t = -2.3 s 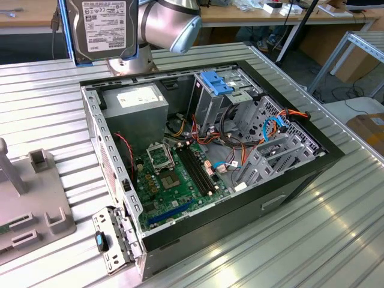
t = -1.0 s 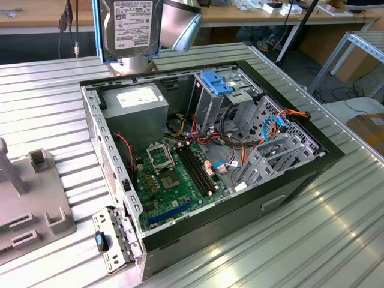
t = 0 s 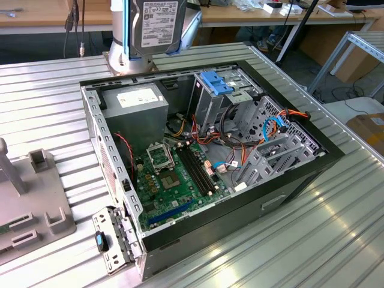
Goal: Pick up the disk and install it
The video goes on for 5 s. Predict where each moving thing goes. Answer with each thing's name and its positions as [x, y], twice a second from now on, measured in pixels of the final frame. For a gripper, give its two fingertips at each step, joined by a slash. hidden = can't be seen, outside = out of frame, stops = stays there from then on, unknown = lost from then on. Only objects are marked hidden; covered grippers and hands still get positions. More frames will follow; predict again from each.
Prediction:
hard disk in blue caddy: [156, 12] [161, 14] [163, 16] [164, 17] [165, 22] [165, 26] [165, 31] [166, 36] [167, 41] [173, 48] [178, 55]
gripper: outside outside outside outside outside outside/[157, 0] outside/[157, 8] [149, 6]/[157, 14] [151, 13]/[160, 21] [157, 21]/[166, 30] [167, 34]/[176, 43]

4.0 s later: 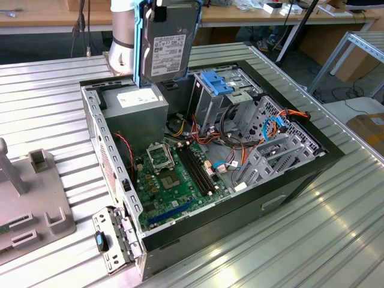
hard disk in blue caddy: [167, 41] [173, 48] [178, 55] [183, 62] [187, 67] [189, 70] [191, 73] [192, 74] [193, 75] stops
gripper: [151, 13]/[160, 21] [157, 21]/[166, 30] [167, 34]/[176, 43] [171, 40]/[181, 50] [173, 42]/[183, 52] [176, 46]/[186, 56] [176, 46]/[187, 57] [177, 47]/[187, 57] [178, 48]/[189, 59] stops

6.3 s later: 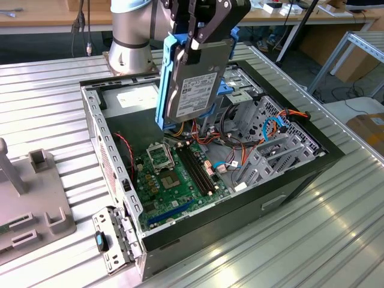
hard disk in blue caddy: [197, 79] [198, 81] [199, 82] [199, 82] [200, 83] [201, 85] [202, 87] [204, 87] [210, 86] [218, 85] [228, 83]
gripper: [181, 52]/[192, 63] [182, 53]/[193, 64] [183, 53]/[194, 65] [183, 54]/[194, 65] [184, 55]/[195, 66] [186, 57]/[197, 68] [188, 59]/[199, 71] [189, 59]/[200, 71] [196, 58]/[208, 70] [206, 57]/[218, 68] [220, 55]/[231, 66]

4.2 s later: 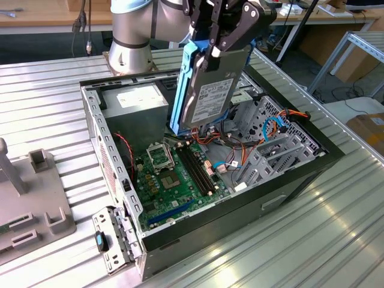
hard disk in blue caddy: [212, 86] [222, 84] [231, 83] [239, 81] [244, 80] [248, 81] [252, 84] [259, 91] [266, 100] [270, 105] [274, 108]
gripper: [200, 58]/[211, 69] [213, 56]/[225, 67] [226, 54]/[237, 65] [232, 53]/[244, 64] [237, 53]/[249, 63] [243, 54]/[255, 64] [248, 58]/[260, 68] [257, 66]/[270, 77] [266, 75]/[280, 87] [272, 80]/[286, 93] [274, 80]/[288, 92]

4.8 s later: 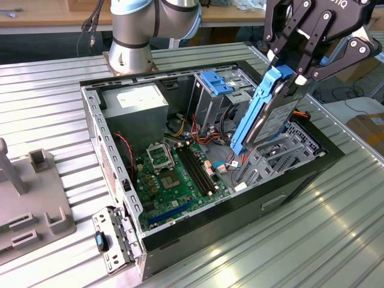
hard disk in blue caddy: [272, 107] [276, 108] [279, 109] [283, 110] [294, 109] [299, 109] [299, 112] [299, 116] [297, 118] [295, 119] [293, 118]
gripper: [272, 80]/[286, 93] [277, 80]/[291, 92] [284, 81]/[298, 93] [287, 84]/[301, 96] [301, 82]/[315, 94] [310, 81]/[323, 92] [309, 83]/[322, 94] [307, 90]/[320, 101] [304, 93]/[316, 105] [302, 94]/[314, 105] [300, 94]/[312, 104]

